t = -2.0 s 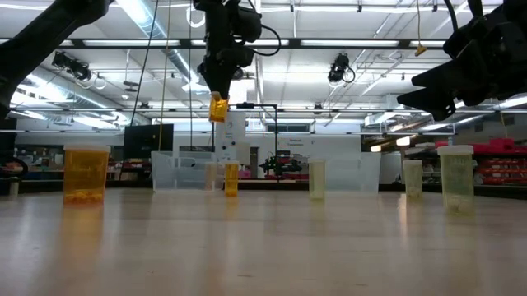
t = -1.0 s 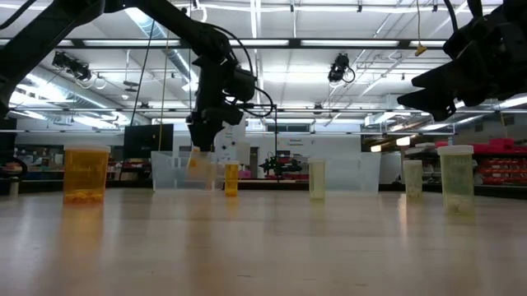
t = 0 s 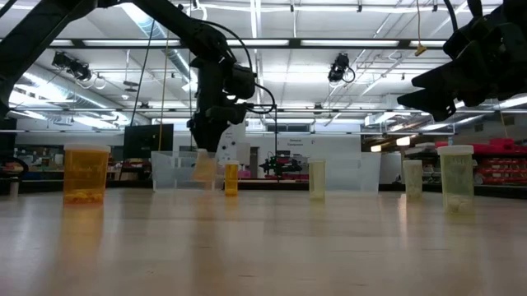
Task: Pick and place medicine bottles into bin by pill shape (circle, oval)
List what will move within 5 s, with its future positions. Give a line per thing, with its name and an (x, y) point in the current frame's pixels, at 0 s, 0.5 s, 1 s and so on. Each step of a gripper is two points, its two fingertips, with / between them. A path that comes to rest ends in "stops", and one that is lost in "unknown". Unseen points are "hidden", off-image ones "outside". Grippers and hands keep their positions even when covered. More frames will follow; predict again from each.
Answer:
robot's left gripper: (206, 161)/(213, 161) (206, 161)/(213, 160) (204, 161)/(212, 161) (195, 160)/(202, 159) (197, 132)/(205, 129) (202, 109)/(207, 103) (198, 112)/(198, 105) (165, 130)/(165, 125) (136, 144)/(136, 136) (129, 141)/(123, 132) (128, 135)/(121, 129)

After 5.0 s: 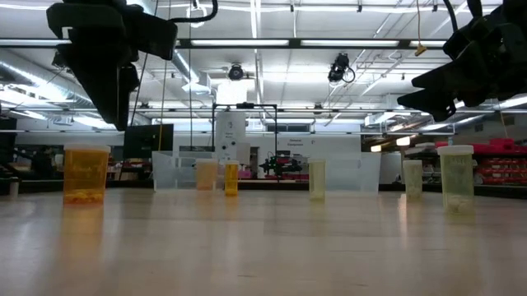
orange pill bottle with white cap: (86, 174) (86, 174) (86, 174) (87, 173) (94, 168) (100, 163) (131, 147) (161, 131) (180, 118) (189, 116) (194, 118)
robot's left gripper: (128, 135)/(121, 129) (129, 140)/(123, 139) (106, 173)/(96, 177) (105, 173)/(95, 177) (103, 174)/(96, 176) (102, 173)/(95, 175) (145, 148)/(143, 146) (172, 133)/(171, 131) (187, 120)/(187, 118) (194, 117)/(196, 116) (195, 121)/(198, 121)

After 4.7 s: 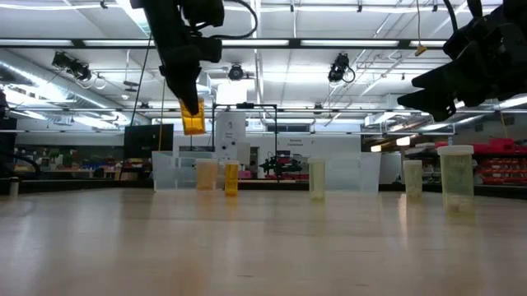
orange pill bottle with white cap: (193, 116) (195, 120) (197, 123) (193, 147) (189, 165) (189, 171) stops
robot's left gripper: (195, 119)/(198, 118) (197, 121)/(202, 121) (196, 122)/(204, 122) (192, 150)/(203, 151) (184, 166)/(197, 167) (184, 168)/(197, 169) (183, 168)/(199, 170) (182, 167)/(200, 170) (186, 156)/(203, 158) (179, 154)/(196, 156) (175, 155)/(191, 156)

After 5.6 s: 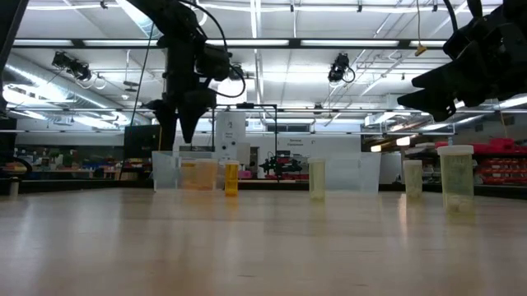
robot's left gripper: (172, 147)/(188, 147) (168, 144)/(182, 143) (177, 138)/(182, 136) (170, 131)/(170, 127) (144, 122)/(134, 111) (89, 111)/(78, 93) outside outside outside outside outside

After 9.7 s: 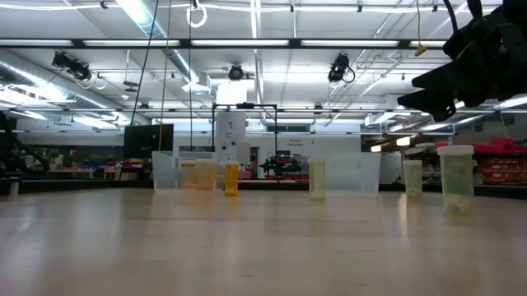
orange pill bottle with white cap: hidden hidden hidden hidden (16, 118) (91, 140) (145, 150) (182, 153) (212, 154) (236, 151) (256, 145)
robot's left gripper: outside outside outside outside (2, 132)/(12, 126) (104, 143)/(111, 138) (151, 148)/(158, 144) (184, 152)/(190, 148) (214, 153)/(220, 149) (233, 151)/(238, 147) (254, 145)/(259, 141)

